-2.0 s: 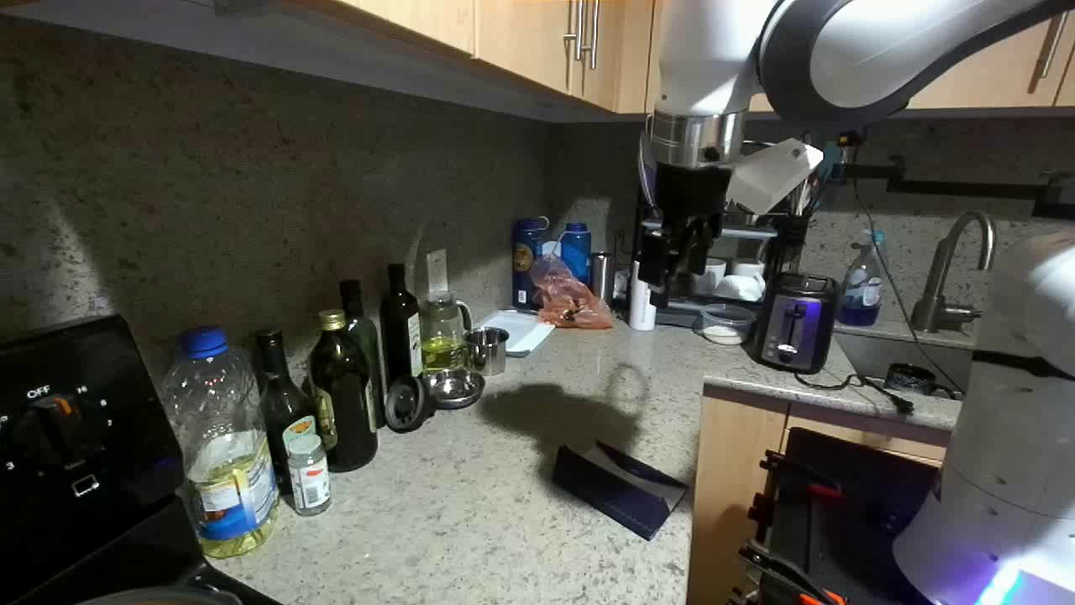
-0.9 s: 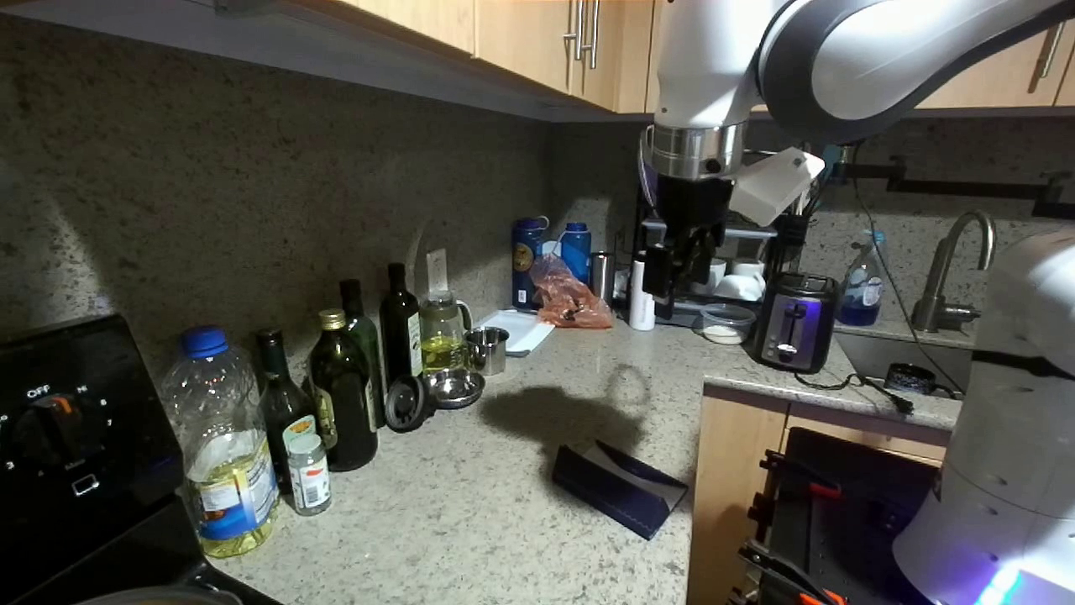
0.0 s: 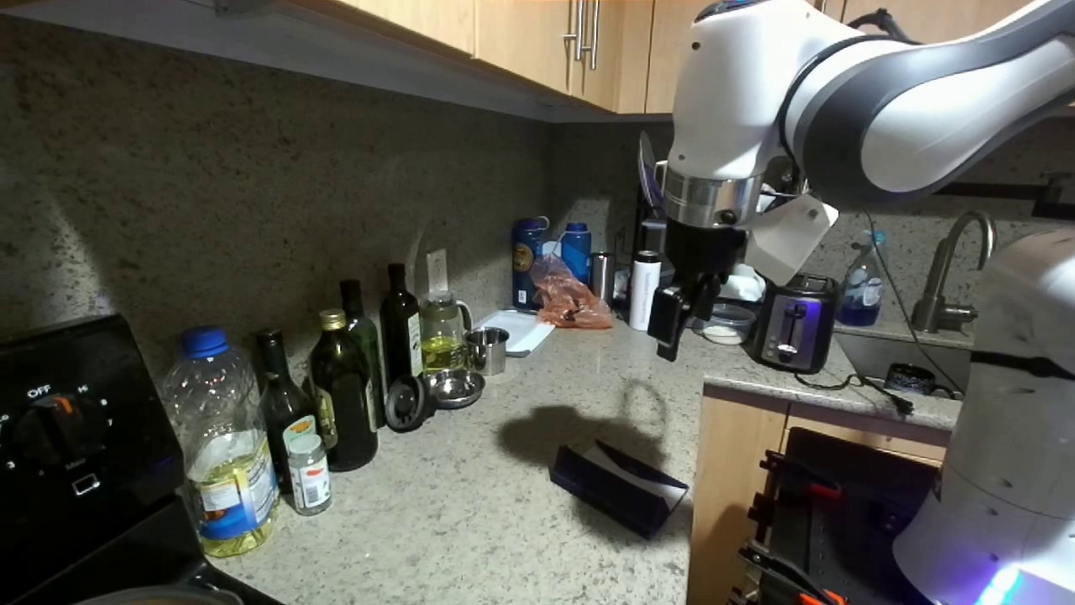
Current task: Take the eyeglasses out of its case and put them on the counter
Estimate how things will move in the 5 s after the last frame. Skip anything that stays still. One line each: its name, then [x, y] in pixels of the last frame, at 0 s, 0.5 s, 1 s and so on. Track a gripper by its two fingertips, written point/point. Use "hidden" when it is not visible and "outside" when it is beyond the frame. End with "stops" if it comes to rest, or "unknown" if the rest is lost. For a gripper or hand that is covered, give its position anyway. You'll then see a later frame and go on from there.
gripper: [697, 319]/[666, 355] [695, 322]/[664, 359] [683, 334]/[652, 364] [673, 361]/[648, 385] [668, 392]/[647, 415] [659, 417]/[642, 435] [652, 437]/[636, 453] [642, 447]/[627, 463] [633, 459]/[623, 471] [630, 470]/[621, 479] [624, 466]/[615, 473]

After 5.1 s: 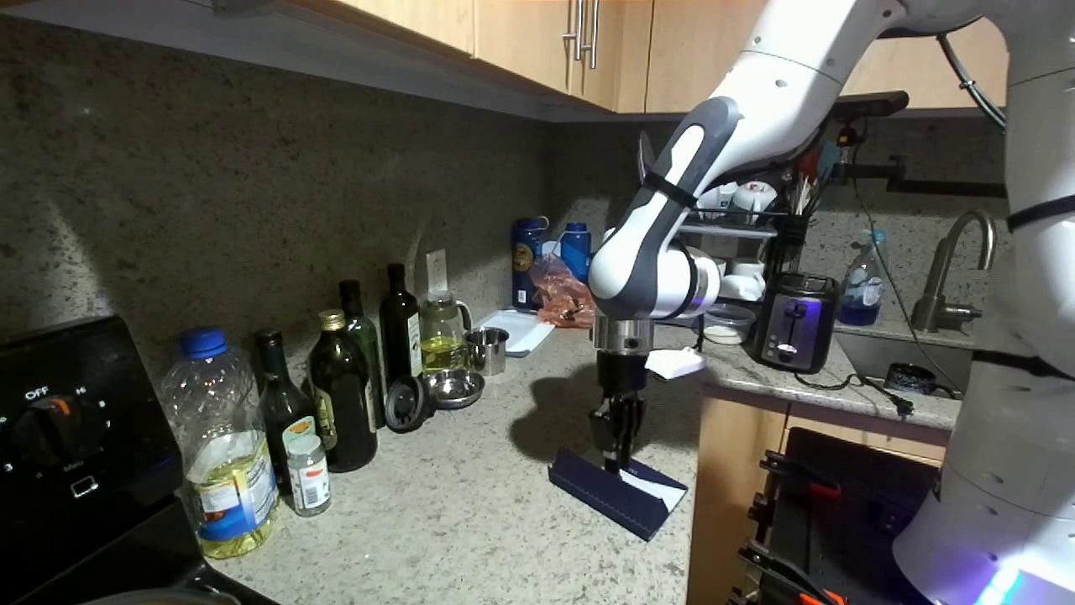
thin-framed eyeglasses: hidden hidden hidden hidden hidden hidden hidden hidden [605, 412] [585, 401] [564, 412]
gripper: [623, 466]/[613, 472] [620, 470]/[611, 475] [626, 477]/[618, 481] [627, 480]/[620, 484] [630, 486]/[625, 489] [629, 487]/[626, 488] [630, 469]/[628, 471] [629, 433]/[627, 435] [614, 409]/[613, 411] [594, 397]/[593, 400] [575, 408]/[574, 411]

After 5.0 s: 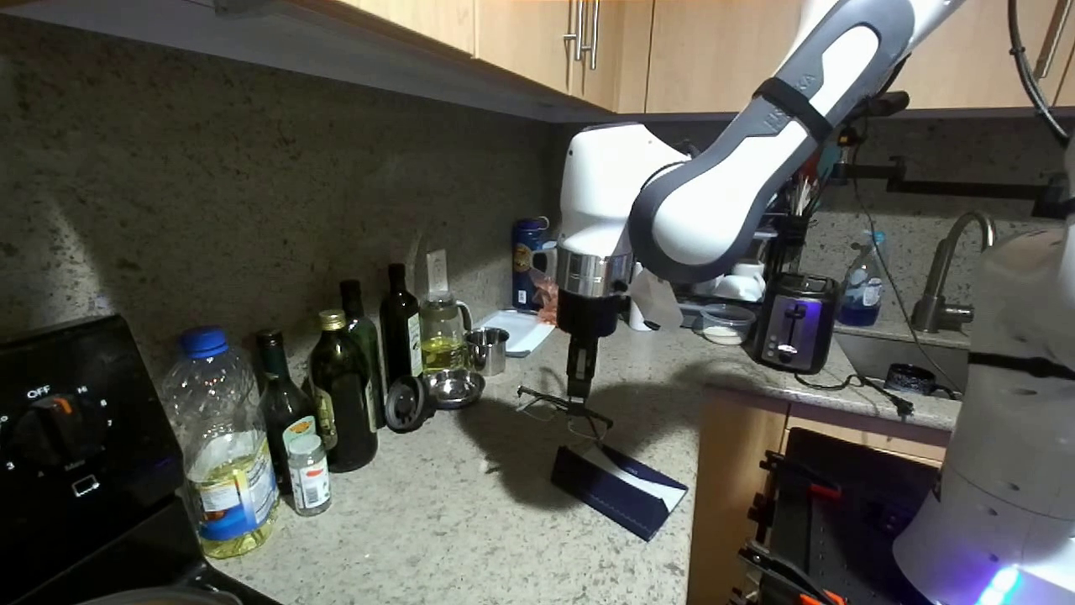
thin-framed eyeglasses: [564, 412] [551, 423] [537, 434] [528, 444] [529, 448] [530, 453] [531, 459] [532, 472] [534, 489] hidden hidden
gripper: [575, 408]/[574, 411] [567, 428]/[567, 431] [548, 435]/[548, 439] [538, 442]/[538, 446] [539, 443]/[538, 448] [539, 446]/[539, 451] [545, 456]/[545, 461] [546, 472]/[545, 478] [542, 501]/[542, 507] [542, 496]/[542, 502] [551, 490]/[550, 496]

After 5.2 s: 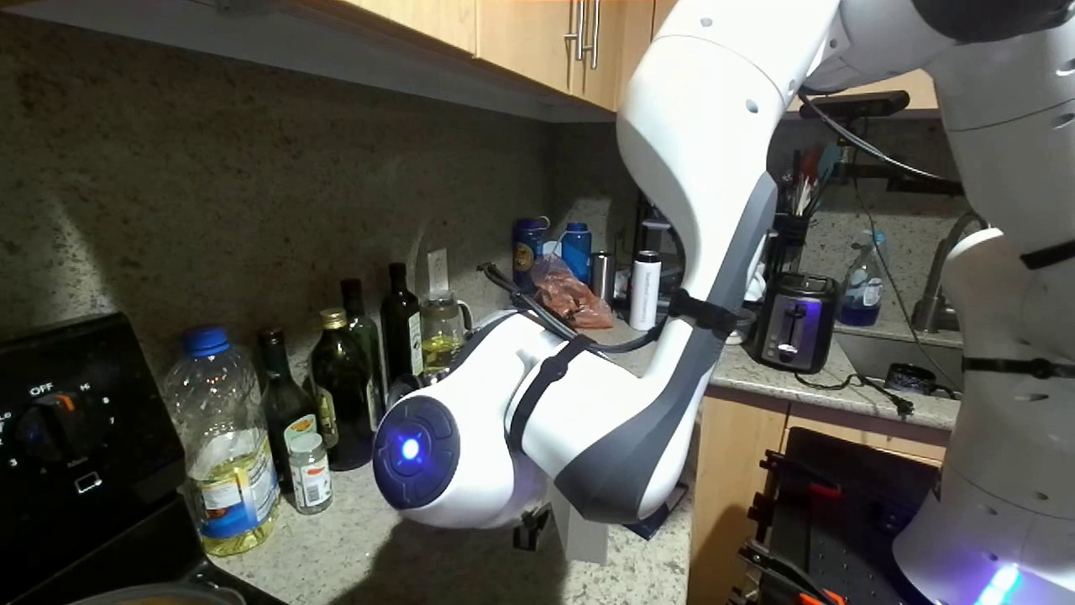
gripper: [551, 492]/[551, 498] [551, 491]/[550, 497] [551, 495]/[551, 500] [551, 501]/[551, 507] [552, 506]/[551, 511] [555, 508]/[554, 514] [554, 509]/[554, 515] [554, 505]/[553, 524] [552, 505]/[551, 527] [543, 510]/[542, 548] [526, 485]/[518, 552]

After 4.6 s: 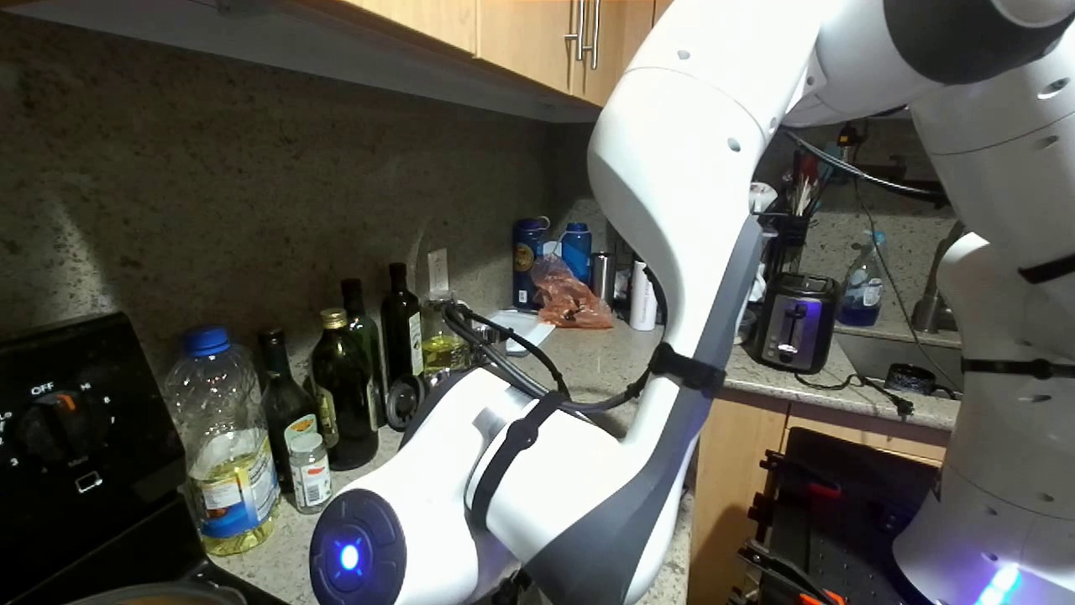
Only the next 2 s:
gripper: [539, 506]/[537, 553] [524, 480]/[514, 554] [521, 466]/[503, 548] [520, 468]/[499, 551] [528, 474]/[516, 556]

